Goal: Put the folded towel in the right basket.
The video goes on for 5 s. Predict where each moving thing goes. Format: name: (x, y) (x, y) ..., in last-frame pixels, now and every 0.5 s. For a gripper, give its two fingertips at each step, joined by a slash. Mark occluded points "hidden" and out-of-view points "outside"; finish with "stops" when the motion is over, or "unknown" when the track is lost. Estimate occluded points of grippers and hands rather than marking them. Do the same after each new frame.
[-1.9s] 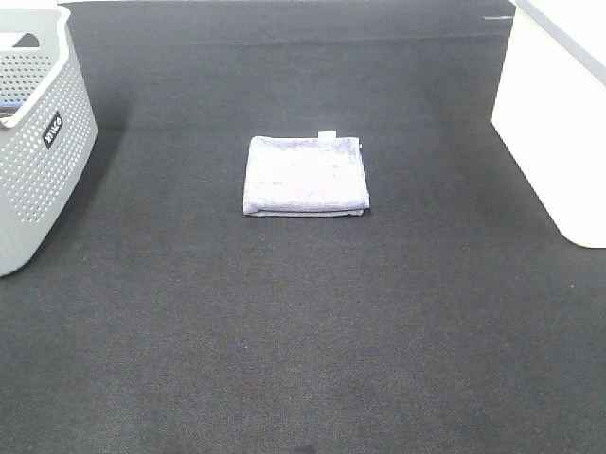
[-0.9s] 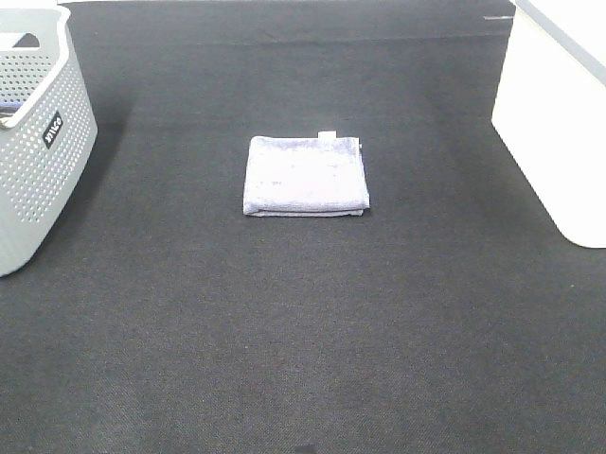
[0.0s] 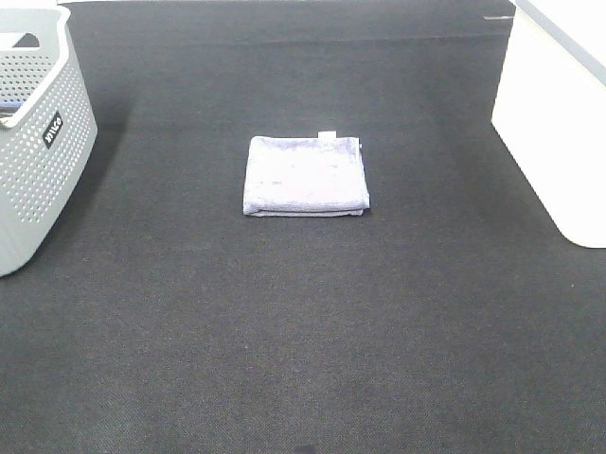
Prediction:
black robot gripper: outside outside outside outside outside outside outside (355, 106)/(402, 121) (344, 125)/(387, 142) (334, 158)/(375, 172) (327, 172)/(369, 181)

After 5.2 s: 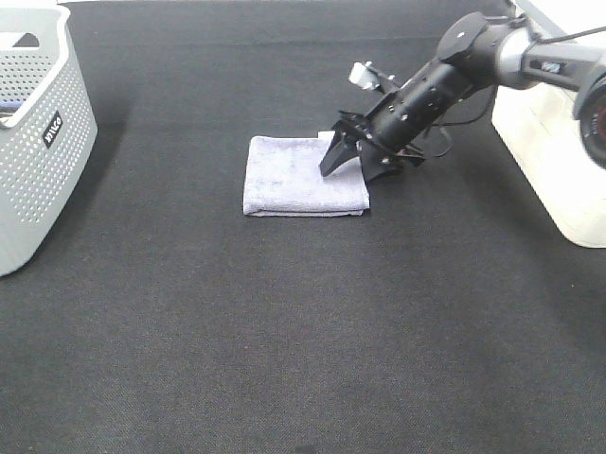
folded lavender towel: (306, 176) (311, 171) (395, 92) (481, 18) (593, 18) (603, 51) hidden hidden hidden hidden hidden
black robot gripper: (324, 175)/(365, 181) (329, 183)/(344, 182) outside outside outside outside outside outside outside outside outside

